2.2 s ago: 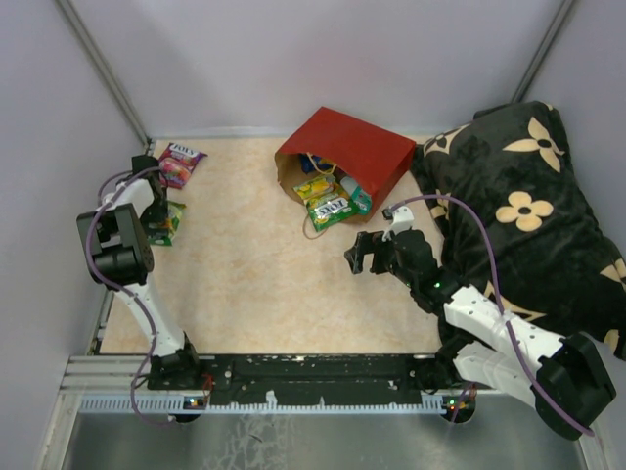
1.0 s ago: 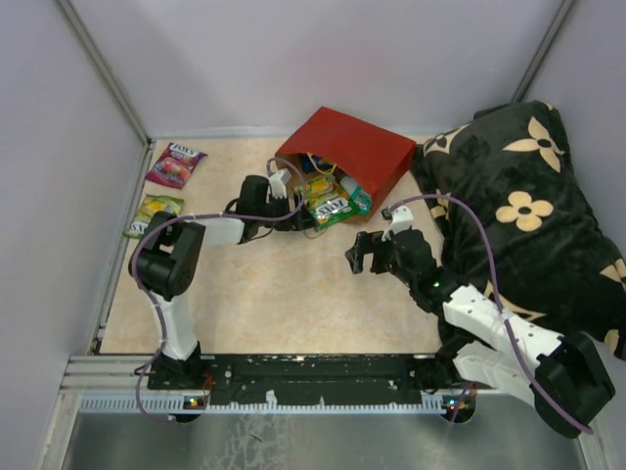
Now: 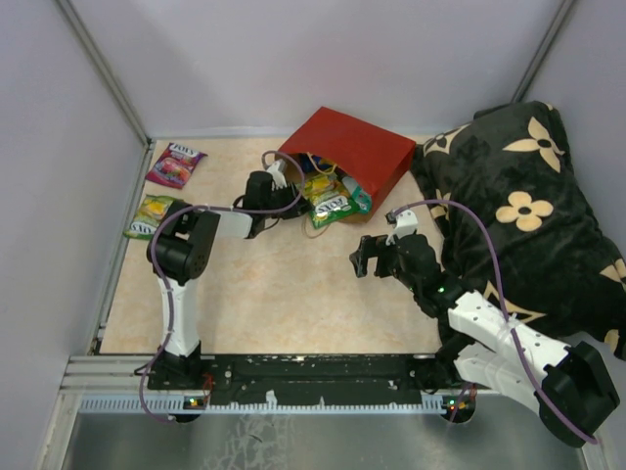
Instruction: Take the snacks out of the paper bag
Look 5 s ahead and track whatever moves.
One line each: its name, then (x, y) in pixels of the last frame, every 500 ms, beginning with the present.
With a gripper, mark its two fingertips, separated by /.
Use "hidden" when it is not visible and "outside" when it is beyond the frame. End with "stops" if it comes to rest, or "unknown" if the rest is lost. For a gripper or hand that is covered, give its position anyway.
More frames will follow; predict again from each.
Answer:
green-yellow Fox's candy packet: (327, 200) (307, 209) (282, 221) (261, 229) (255, 225) (231, 226) (213, 227) stops
robot's left gripper: (310, 208)/(314, 207) (305, 201)/(305, 201) (260, 225)/(260, 225) (225, 211)/(257, 212) (250, 230)/(280, 231) (216, 230)/(245, 227) (200, 224)/(230, 227) (201, 217)/(230, 223) (275, 198)/(301, 210) (325, 210)/(332, 202) (344, 217)/(353, 201)
robot's right gripper: (351, 255)/(382, 249) (353, 255)/(384, 249) (350, 256)/(381, 249) (349, 258)/(380, 251) (350, 258)/(380, 251) (349, 259)/(380, 252) (349, 259)/(378, 251) (349, 259)/(378, 251) (354, 259)/(385, 253) (368, 256)/(401, 256) (370, 259)/(403, 261)

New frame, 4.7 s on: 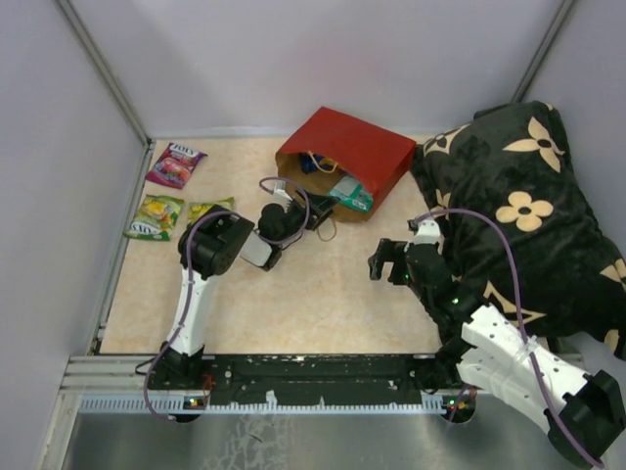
teal Fox's candy packet: (354, 190) (357, 190) (359, 191) (358, 192) (343, 199) (314, 219) (293, 237) (285, 241) (284, 243) (287, 249) (268, 262)
robot's left gripper: (333, 211)/(339, 200) (347, 215)/(356, 200) (350, 204)/(359, 191) (353, 203)/(353, 203) (343, 196)/(343, 196) (306, 219)/(306, 219) (287, 225)/(287, 225) (283, 230)/(283, 230) (281, 231)/(281, 231) (277, 234)/(283, 233) (233, 208)/(266, 205)
robot's right gripper: (370, 259)/(403, 260) (372, 255)/(405, 258) (372, 254)/(405, 257) (374, 252)/(408, 255) (374, 249)/(408, 252) (357, 251)/(390, 244) (303, 265)/(321, 243) (297, 247)/(297, 247) (287, 260)/(305, 236) (291, 248)/(291, 248) (294, 258)/(295, 258)

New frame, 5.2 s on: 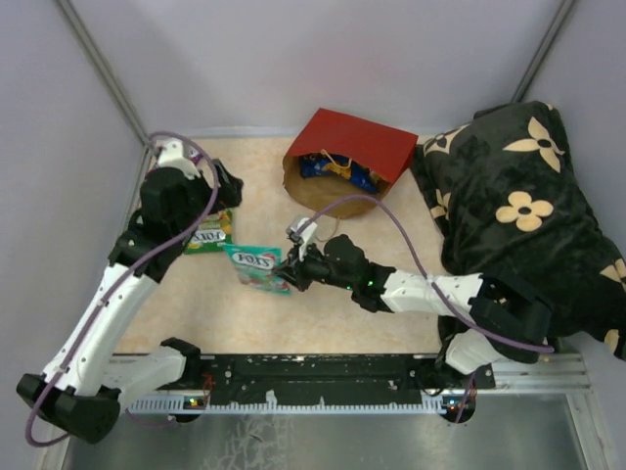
teal Fox's candy packet: (257, 267) (197, 279) (162, 284) (145, 285) stops
blue Doritos bag: (338, 168) (338, 168) (338, 168) (338, 168) (338, 168) (338, 168) (338, 168) (339, 169) (340, 170) (341, 170) (333, 185)
robot's left gripper: (206, 189)/(239, 181) (189, 156)/(222, 148) (183, 169)/(217, 166) (188, 173)/(222, 171) (194, 177)/(228, 175) (196, 188)/(229, 185) (240, 216)/(263, 211) (298, 217)/(316, 213) (323, 193)/(336, 179) (330, 163)/(335, 155) (322, 181)/(322, 181)
robot's right gripper: (273, 269)/(273, 269) (206, 278)/(207, 278) (178, 283)/(178, 283) (163, 285)/(164, 285) (154, 287)/(175, 284) (204, 298)/(225, 286) (280, 277)/(293, 265) (352, 225)/(382, 226) (379, 232)/(410, 237) (391, 238)/(423, 244) (389, 238)/(421, 243)

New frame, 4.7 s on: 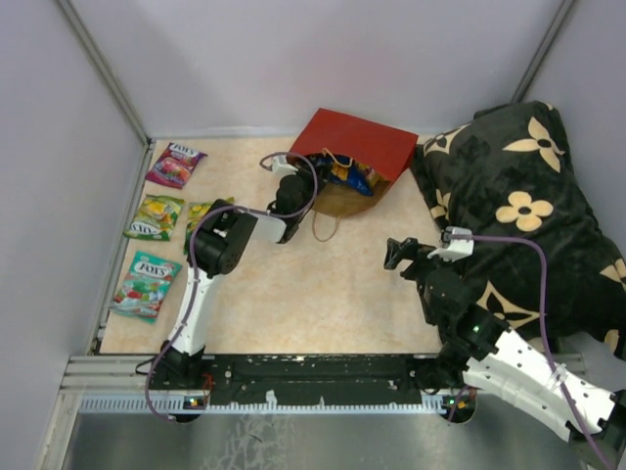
blue Doritos bag: (340, 171) (328, 195) (317, 218) (310, 236) (313, 245) (315, 250) (316, 251) (317, 253) (318, 254) (321, 252) (326, 249)
orange Fox's candy packet: (360, 171) (354, 175) (348, 179) stops
robot's left gripper: (330, 166)/(330, 166) (317, 180)/(317, 180) (309, 203)/(309, 203) (309, 214)/(309, 214) (285, 235)/(309, 240) (290, 287)/(305, 289) (315, 284)/(320, 283) (313, 281)/(316, 281) (313, 277)/(319, 277) (319, 280)/(319, 280) (305, 236)/(305, 236)
robot's right gripper: (391, 238)/(423, 244) (381, 238)/(414, 242) (334, 258)/(362, 248) (333, 254)/(335, 252) (340, 259)/(341, 258) (344, 265)/(345, 265) (347, 265)/(348, 264) (347, 266)/(349, 265) (348, 267)/(349, 266) (349, 269)/(350, 268) (360, 237)/(362, 237)

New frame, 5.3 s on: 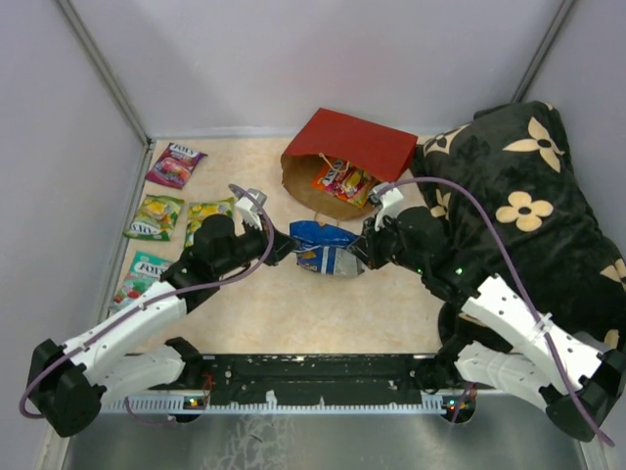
blue Doritos bag: (326, 248) (313, 207) (315, 285) (315, 285) (315, 285) (315, 285) (315, 287) (313, 293) (312, 295) (311, 296) (311, 304)
robot's left gripper: (298, 240)/(298, 240) (290, 192)/(290, 192) (255, 284)/(281, 287) (306, 246)/(306, 246) (307, 256)/(307, 256) (297, 246)/(303, 248) (286, 302)/(289, 303) (280, 313)/(283, 313) (293, 312)/(294, 312) (299, 336)/(299, 336) (297, 275)/(322, 282)
robot's right gripper: (352, 245)/(353, 244) (332, 209)/(333, 209) (329, 316)/(355, 294) (342, 235)/(344, 235) (339, 256)/(340, 256) (327, 253)/(328, 253) (323, 305)/(323, 305) (312, 311)/(323, 306) (325, 308)/(326, 307) (329, 327)/(329, 326) (320, 296)/(346, 284)

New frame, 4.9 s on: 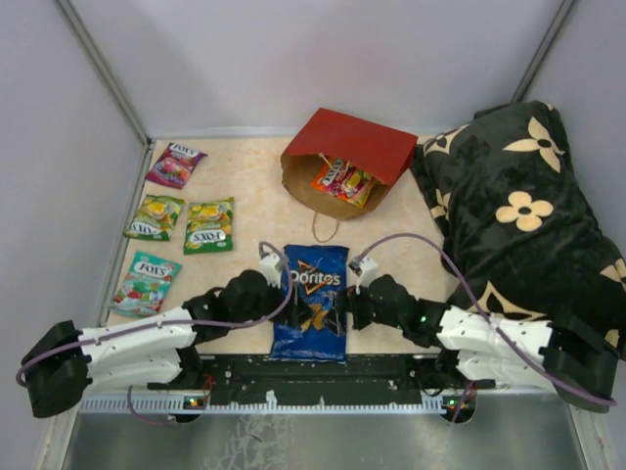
orange Fox's candy packet: (344, 181) (344, 181) (344, 181) (343, 182) (344, 179) (344, 175) (334, 184) (305, 215) (279, 245) (283, 254) (285, 257)
robot's left gripper: (293, 303)/(315, 310) (309, 209)/(334, 209) (331, 199)/(343, 189) (338, 202)/(347, 183) (344, 195)/(351, 179) (344, 185)/(344, 185) (335, 183)/(335, 183) (305, 211)/(305, 211) (279, 256)/(279, 256) (283, 278)/(283, 278) (276, 267)/(279, 275)
robot's right gripper: (321, 320)/(345, 308) (345, 187)/(378, 182) (359, 218)/(390, 214) (363, 221)/(395, 218) (366, 220)/(398, 218) (367, 222)/(399, 219) (367, 221)/(398, 218) (363, 218)/(393, 215) (312, 223)/(317, 225) (292, 232)/(288, 237) (289, 231)/(289, 231)

